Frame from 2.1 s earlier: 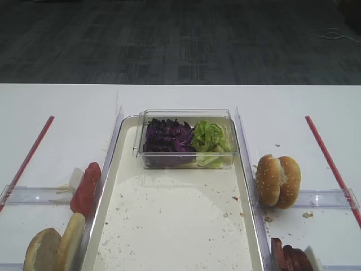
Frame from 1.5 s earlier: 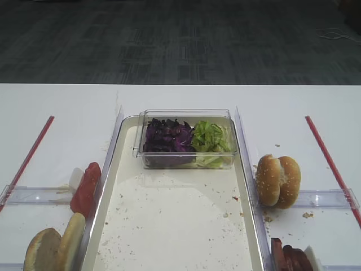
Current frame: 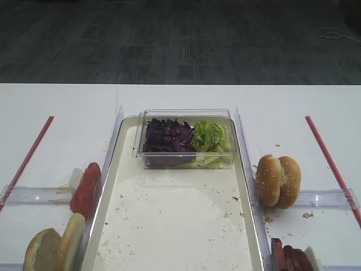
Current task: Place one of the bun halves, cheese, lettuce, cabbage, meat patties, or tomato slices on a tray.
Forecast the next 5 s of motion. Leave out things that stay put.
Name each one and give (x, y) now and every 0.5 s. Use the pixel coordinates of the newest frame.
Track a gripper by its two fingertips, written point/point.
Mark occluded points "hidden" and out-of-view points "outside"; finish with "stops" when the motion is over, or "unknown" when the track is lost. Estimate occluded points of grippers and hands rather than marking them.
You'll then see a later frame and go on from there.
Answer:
plain bun half: (71, 245) (71, 245) (71, 245) (71, 245) (71, 245) (66, 248) (63, 251) (70, 232) (84, 203) (116, 198) (156, 187)
robot's left gripper: outside outside (6, 213)/(50, 221) (44, 225)/(89, 234) (58, 236)/(101, 245) (57, 240)/(93, 251) (68, 245)/(72, 246) (74, 230)/(78, 231) (84, 191)/(89, 192) (107, 190)/(112, 191) (159, 182)/(163, 182)

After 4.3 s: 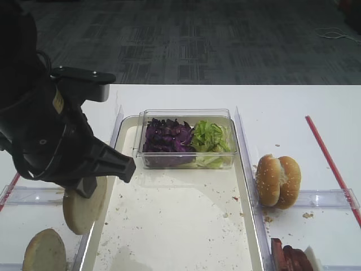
plain bun half: (85, 202) (156, 194) (152, 177) (152, 202) (151, 206) (161, 220) stops
robot's left gripper: (86, 190)/(90, 191) (157, 185)/(161, 186) (153, 171)/(156, 171) (153, 197)/(156, 197) (152, 202)/(155, 202) (135, 203)/(159, 201) (137, 199)/(161, 196) (139, 158)/(165, 153) (103, 159)/(130, 159) (27, 161)/(57, 165) outside

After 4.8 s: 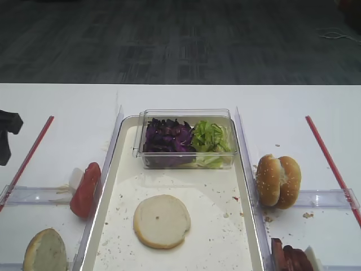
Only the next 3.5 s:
robot's left gripper: outside/(4, 158) outside outside outside outside stops

